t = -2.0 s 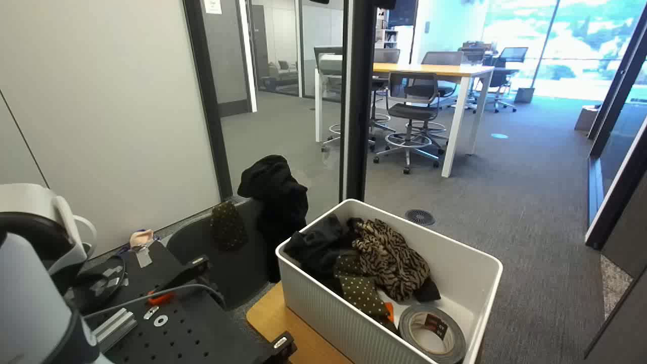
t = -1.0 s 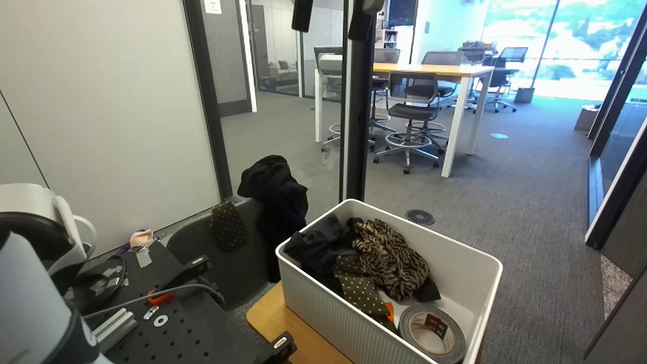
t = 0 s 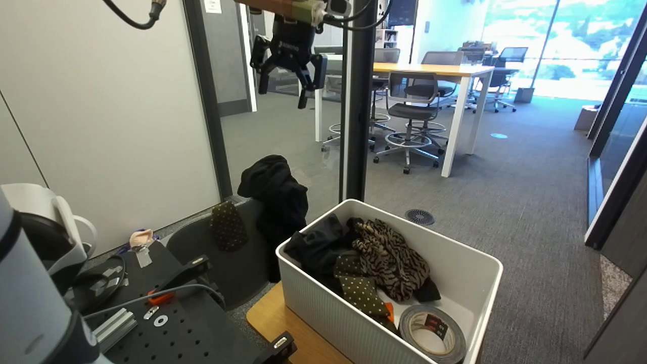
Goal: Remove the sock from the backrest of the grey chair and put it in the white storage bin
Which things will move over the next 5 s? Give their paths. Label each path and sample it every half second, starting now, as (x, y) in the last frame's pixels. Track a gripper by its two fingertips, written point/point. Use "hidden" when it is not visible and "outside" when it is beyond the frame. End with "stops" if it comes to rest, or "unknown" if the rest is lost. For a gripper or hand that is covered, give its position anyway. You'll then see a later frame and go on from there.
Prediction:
gripper: (301, 108)/(264, 96) (296, 129)/(256, 119) (311, 135)/(274, 135) (307, 152)/(274, 152) (274, 151)/(240, 148) (257, 166)/(223, 161) (246, 188)/(212, 183) (230, 205)/(196, 202) (237, 203)/(204, 201) (243, 203)/(211, 204) (244, 204)/(213, 206)

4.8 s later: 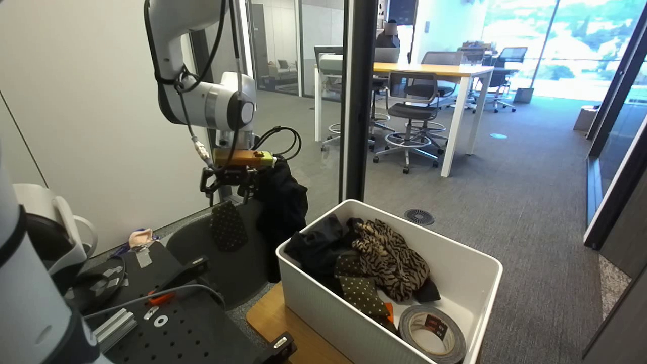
olive polka-dot sock: (228, 226) (231, 227) (231, 228) (238, 229) (265, 217) (308, 191) (352, 166) (372, 186) (392, 206) (413, 258) (414, 282)
gripper: (244, 204)/(212, 205) (245, 206)/(217, 209) (237, 214)/(226, 215) (241, 218)/(237, 219) (280, 212)/(277, 212) (332, 185)/(329, 185) (367, 141)/(363, 140) (377, 138)/(373, 137) (398, 175)/(393, 173) (418, 233)/(414, 229) (416, 265)/(413, 262)

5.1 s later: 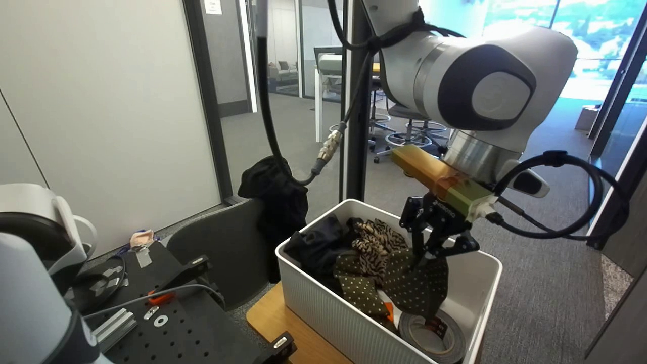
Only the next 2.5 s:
olive polka-dot sock: (414, 285) (413, 298) stops
gripper: (417, 266)/(414, 263) (428, 270)/(413, 254) (425, 238)/(392, 206) (388, 155)/(347, 136) (328, 100)/(284, 91) (302, 94)/(257, 86)

